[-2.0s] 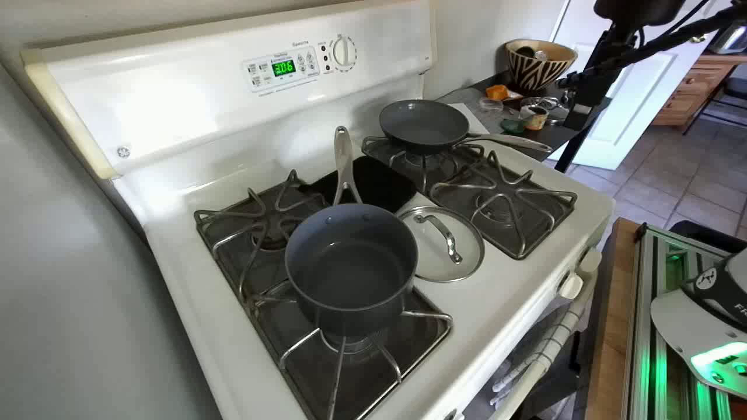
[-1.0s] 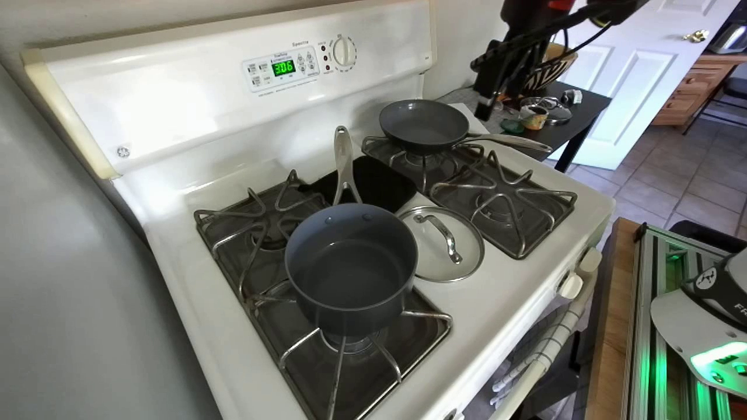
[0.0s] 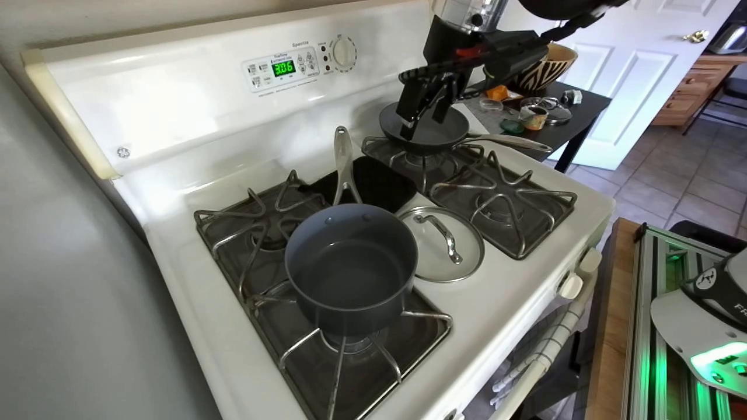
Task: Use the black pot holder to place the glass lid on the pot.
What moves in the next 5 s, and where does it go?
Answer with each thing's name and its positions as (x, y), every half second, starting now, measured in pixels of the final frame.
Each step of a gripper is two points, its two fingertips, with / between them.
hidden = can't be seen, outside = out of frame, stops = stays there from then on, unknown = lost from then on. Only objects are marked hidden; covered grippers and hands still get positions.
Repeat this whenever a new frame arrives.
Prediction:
gripper: (435, 121)/(407, 137) (415, 132)/(388, 150) (400, 149)/(376, 169) (400, 161)/(380, 184) (393, 161)/(374, 185) (389, 167)/(366, 192) (390, 171)/(364, 194) (387, 182)/(361, 206) (374, 189)/(359, 202) (364, 195)/(364, 195) (363, 194)/(363, 194)

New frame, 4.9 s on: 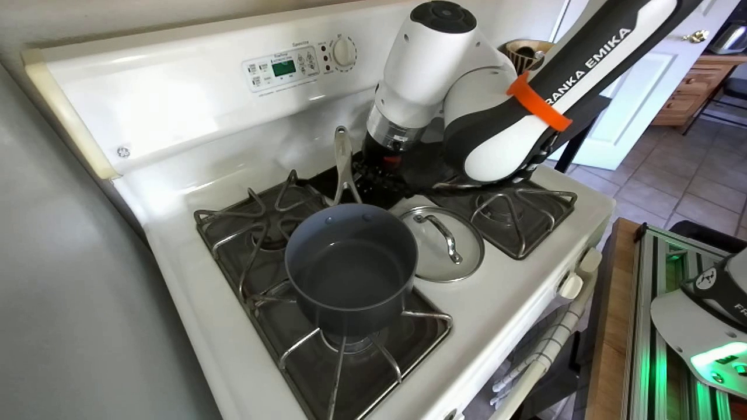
black pot holder: (356, 186) (359, 187) (360, 187) (360, 187) (359, 187) (351, 187) (348, 188) (355, 193) (364, 196) (376, 198) (399, 211)
gripper: (364, 195)/(364, 195) (363, 188)/(363, 188) (373, 174)/(360, 182) (385, 175)/(358, 195) (384, 179)/(360, 202) (378, 185)/(362, 202) (369, 192)/(365, 196) (373, 199)/(370, 201) (380, 187)/(378, 189) (401, 190)/(399, 192) (427, 201)/(425, 203)

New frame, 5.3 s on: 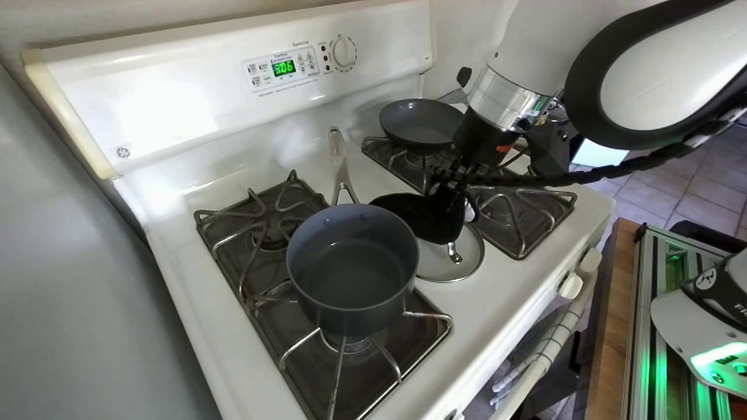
black pot holder: (414, 220) (421, 229) (425, 234) (424, 234) (424, 234) (422, 234) (416, 231) (412, 228) (410, 228) (407, 226) (404, 224)
glass lid with metal handle: (439, 244) (439, 244) (439, 244) (439, 243) (439, 243) (437, 241) (432, 236) (430, 233) stops
gripper: (437, 212)/(436, 215) (444, 221)/(439, 230) (453, 211)/(440, 236) (454, 220)/(447, 233) (458, 219)/(448, 236) (463, 219)/(448, 242) (449, 227)/(444, 234) (446, 226)/(442, 231) (451, 216)/(435, 236) (443, 222)/(431, 237) (434, 226)/(430, 231)

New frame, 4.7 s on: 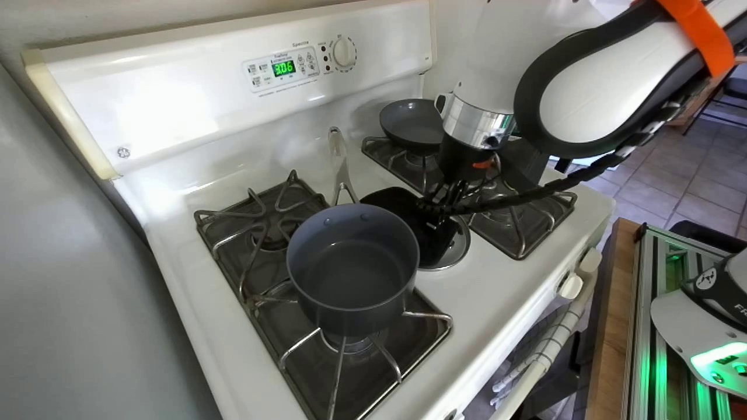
black pot holder: (405, 225) (404, 224) (406, 219) (408, 214) (411, 203) (415, 188) (418, 173) (411, 166) (401, 168) (396, 170) (387, 183)
glass lid with metal handle: (426, 232) (424, 230) (427, 225) (431, 219) (435, 209) (437, 197) (440, 184) (434, 182) (427, 187) (423, 190) (418, 203)
gripper: (439, 225)/(431, 234) (434, 226)/(430, 231) (438, 220)/(434, 225) (442, 210)/(438, 214) (448, 203)/(445, 207) (453, 190)/(450, 194) (455, 172)/(452, 176) (456, 163)/(454, 167) (446, 169)/(444, 174) (443, 171)/(440, 176) (441, 180)/(439, 185)

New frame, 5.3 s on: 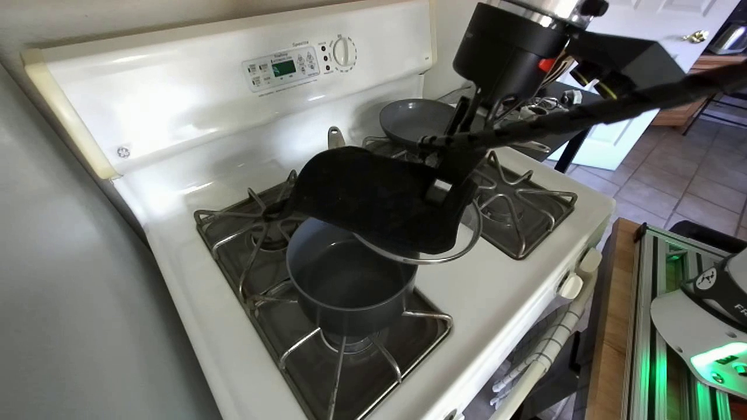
black pot holder: (376, 199) (350, 219) (328, 232) (317, 241) (310, 245) (306, 247) (307, 247) (312, 250) (315, 255) stops
glass lid with metal handle: (413, 219) (389, 233) (367, 244) (356, 252) (352, 255) stops
gripper: (434, 193)/(432, 200) (408, 205)/(407, 215) (383, 218)/(382, 228) (376, 228)/(374, 238) (367, 232)/(365, 241) (363, 232)/(361, 242) (362, 231)/(361, 241) (367, 231)/(366, 241) (370, 236)/(369, 245) (366, 219)/(363, 254) (358, 227)/(357, 238)

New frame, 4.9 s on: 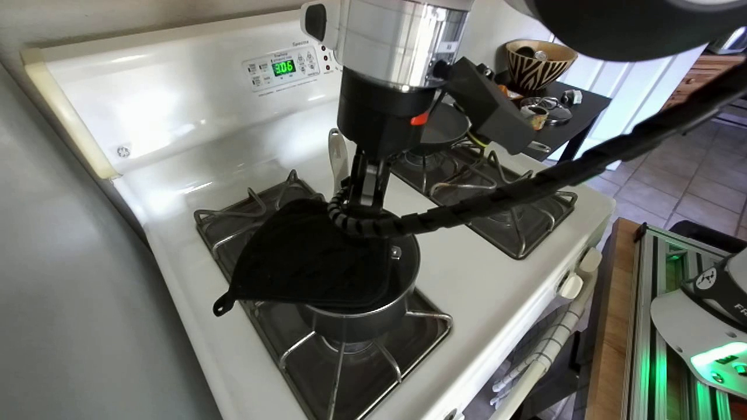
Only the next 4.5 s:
black pot holder: (312, 257) (312, 257) (310, 250) (306, 239) (317, 189) (384, 171) (435, 174) (442, 194) (466, 241) (466, 241)
gripper: (359, 226)/(357, 240) (358, 227)/(357, 237) (348, 217)/(347, 224) (343, 210)/(342, 211) (357, 149)/(357, 151) (431, 138)/(431, 139) (468, 148)/(467, 149) (463, 159)/(462, 161) (464, 148)/(452, 167) (457, 102)/(441, 126)

